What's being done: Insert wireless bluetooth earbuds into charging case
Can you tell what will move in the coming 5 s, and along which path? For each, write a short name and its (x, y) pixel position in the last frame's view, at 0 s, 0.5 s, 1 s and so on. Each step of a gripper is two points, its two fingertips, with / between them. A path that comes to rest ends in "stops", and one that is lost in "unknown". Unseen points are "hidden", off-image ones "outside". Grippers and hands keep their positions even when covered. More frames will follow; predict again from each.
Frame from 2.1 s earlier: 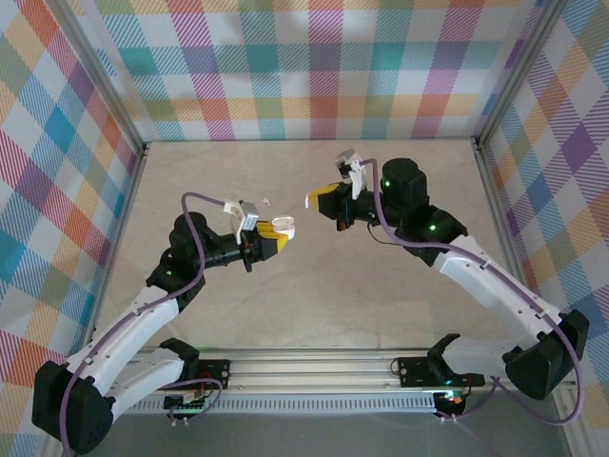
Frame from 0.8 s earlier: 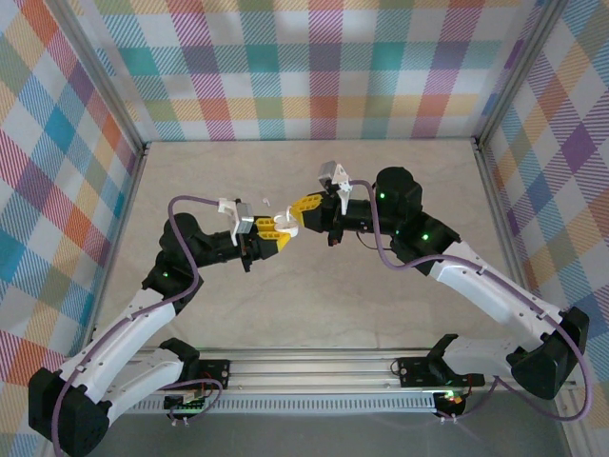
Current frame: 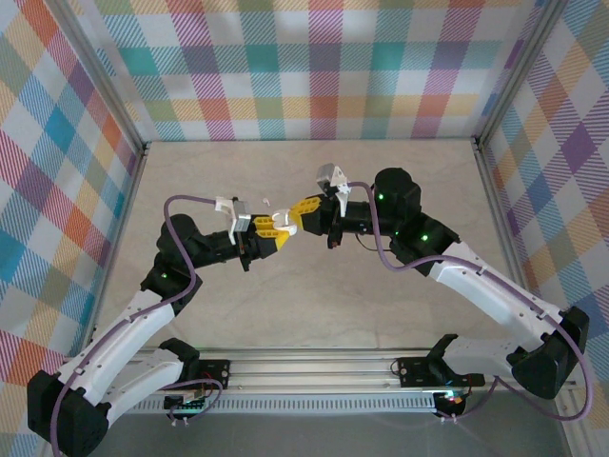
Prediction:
white charging case: (284, 223) (284, 222) (283, 220) (277, 229) (272, 238) (266, 246) (262, 250) (257, 255) (249, 260) (242, 262) (249, 257)
white earbud: (287, 217) (287, 219) (288, 222) (283, 231) (277, 240) (272, 248) (268, 253) (263, 257) (256, 261) (249, 262) (255, 258)
robot's left gripper: (285, 225)/(286, 230) (284, 224)/(286, 229) (284, 223)/(285, 228) (278, 228)/(281, 233) (274, 236)/(277, 241) (263, 249)/(266, 255) (257, 258)/(260, 263) (255, 261)/(259, 266) (250, 263)/(254, 268) (238, 267)/(242, 271) (238, 269)/(242, 273)
robot's right gripper: (292, 212)/(292, 212) (292, 216)/(292, 215) (290, 226)/(294, 213) (291, 208)/(299, 194) (284, 188)/(296, 182) (265, 201)/(275, 198) (264, 209)/(274, 207) (265, 200)/(275, 199) (265, 197)/(274, 197) (269, 200)/(273, 200) (271, 213)/(272, 213)

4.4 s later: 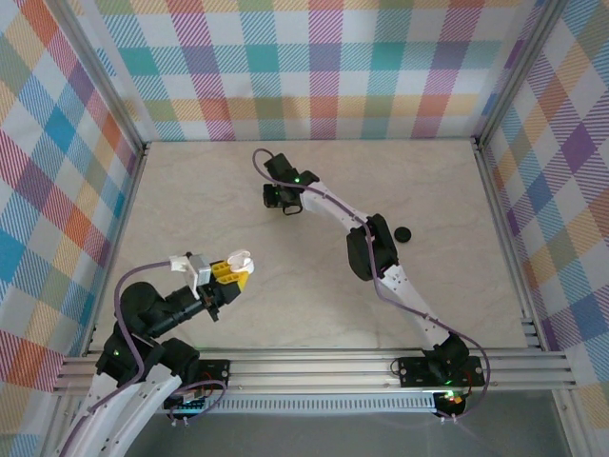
white charging case: (241, 263) (247, 258) (254, 254) (261, 249) (265, 248) stops
white earbud: (247, 263) (254, 259) (261, 255) (267, 251) (272, 250) stops
robot's left gripper: (240, 266)/(244, 271) (238, 269)/(241, 274) (249, 262)/(252, 266) (261, 252)/(264, 256) (265, 250)/(268, 254) stops
robot's right gripper: (269, 200)/(274, 199) (267, 209)/(269, 209) (298, 234)/(299, 234) (324, 255)/(331, 253) (329, 259)/(340, 256) (322, 250)/(332, 247) (324, 255)/(331, 252) (326, 254)/(328, 253) (326, 254)/(329, 253) (326, 259)/(332, 256) (328, 262)/(335, 259)

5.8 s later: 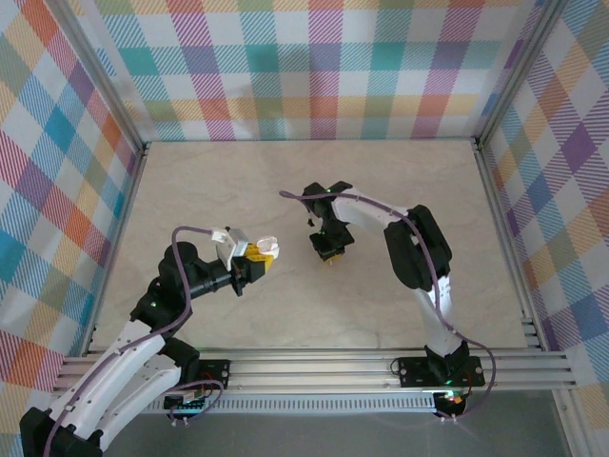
white charging case: (267, 248) (274, 252) (279, 248) (284, 245) (284, 244) (283, 243) (282, 241) (281, 240) (279, 239) (278, 237) (276, 236)
white earbud: (274, 250) (281, 253) (285, 250) (289, 248) hidden hidden hidden hidden hidden hidden hidden
white earbud: (330, 262) hidden hidden (288, 235) (273, 239) (275, 238) (275, 237) (274, 237) stops
robot's left gripper: (267, 251)/(270, 255) (274, 252)/(276, 258) (280, 253)/(282, 258) (285, 246)/(287, 252) (286, 247)/(288, 253) (285, 245)/(287, 251) (284, 244)/(287, 250) (284, 243)/(286, 248) (282, 241)/(284, 246) (279, 239)/(282, 244) (276, 237)/(280, 242)
robot's right gripper: (330, 258)/(332, 257) (326, 226)/(328, 226) (316, 211)/(316, 211) (289, 232)/(289, 232) (275, 239)/(275, 239) (279, 241)/(279, 240) (279, 239)/(280, 239) (281, 238)/(281, 237) (280, 237)/(280, 237) (279, 234)/(279, 234) (277, 233)/(277, 232)

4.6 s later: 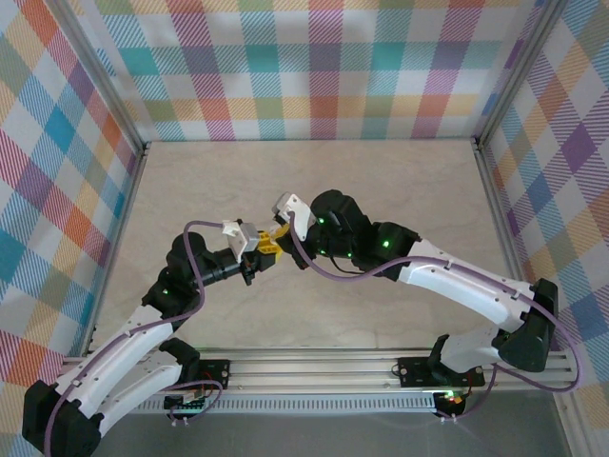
robot's right gripper: (279, 233)/(279, 233) (276, 232)/(277, 232) (273, 230)/(274, 229) (273, 229)/(275, 226) (272, 231)/(275, 225) (272, 235)/(277, 224) (273, 237)/(281, 221) (272, 239)/(281, 221) (267, 221)/(272, 213) (271, 229)/(275, 223) (271, 228)/(274, 224)

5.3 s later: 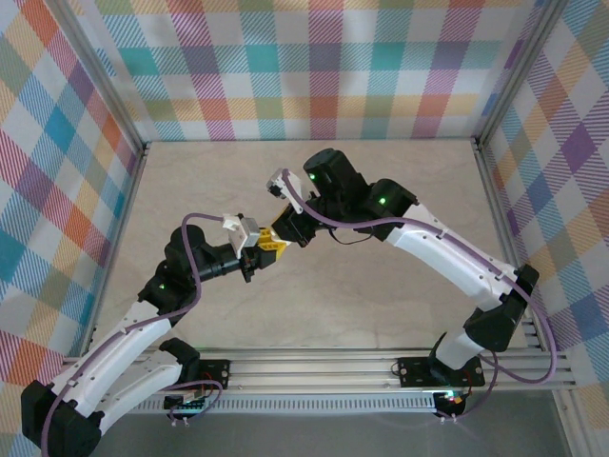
white charging case: (279, 233) (280, 234) (285, 238) (291, 246) (292, 247) (295, 248) (295, 248) (295, 245) stops
white earbud: (274, 234) (275, 234) (281, 238) (285, 245) (286, 246) hidden hidden hidden hidden (289, 239) (288, 244)
robot's left gripper: (280, 236)/(283, 242) (281, 236)/(283, 242) (284, 239)/(287, 244) (291, 247)/(292, 253) (291, 248)/(293, 254) (294, 248)/(295, 254) (294, 248)/(295, 254) (294, 246)/(295, 252) (295, 242)/(296, 248) (293, 240)/(295, 246) (290, 242)/(292, 248)
robot's right gripper: (274, 226)/(276, 224) (280, 230)/(281, 228) (290, 225)/(293, 221) (282, 231)/(286, 223) (282, 237)/(286, 228) (280, 242)/(285, 231) (282, 240)/(285, 232) (283, 241)/(288, 228) (295, 225)/(304, 212) (288, 223)/(295, 217) (284, 234)/(286, 232)

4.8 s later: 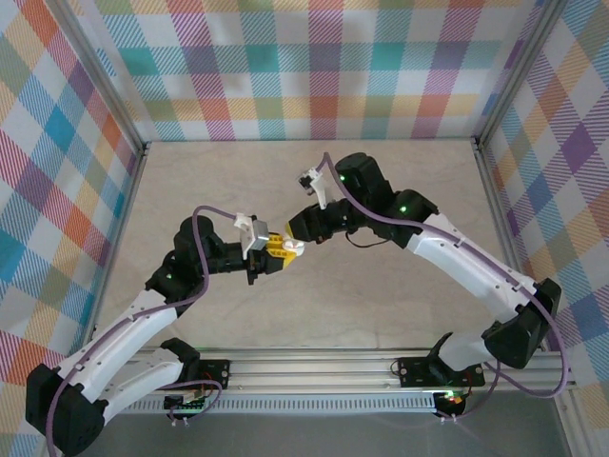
white charging case: (293, 246) (290, 241) (295, 230) (300, 227) (302, 223) (304, 220) (304, 218) (301, 218) (299, 218) hidden hidden
robot's left gripper: (292, 245)/(294, 251) (289, 241)/(291, 246) (294, 230)/(296, 235) (302, 228)/(303, 233) (304, 224)/(305, 227) (304, 220)/(305, 224) (305, 216)/(306, 220) (305, 214)/(306, 218) (296, 209)/(300, 211) (302, 239)/(306, 239) (320, 230)/(327, 231)
robot's right gripper: (286, 230)/(289, 227) (288, 232)/(290, 231) (305, 223)/(311, 217) (302, 224)/(304, 221) (302, 222)/(304, 218) (305, 221)/(307, 217) (307, 223)/(308, 219) (310, 224)/(310, 222) (324, 222)/(333, 220) (341, 234)/(352, 235) (350, 232)/(362, 234)

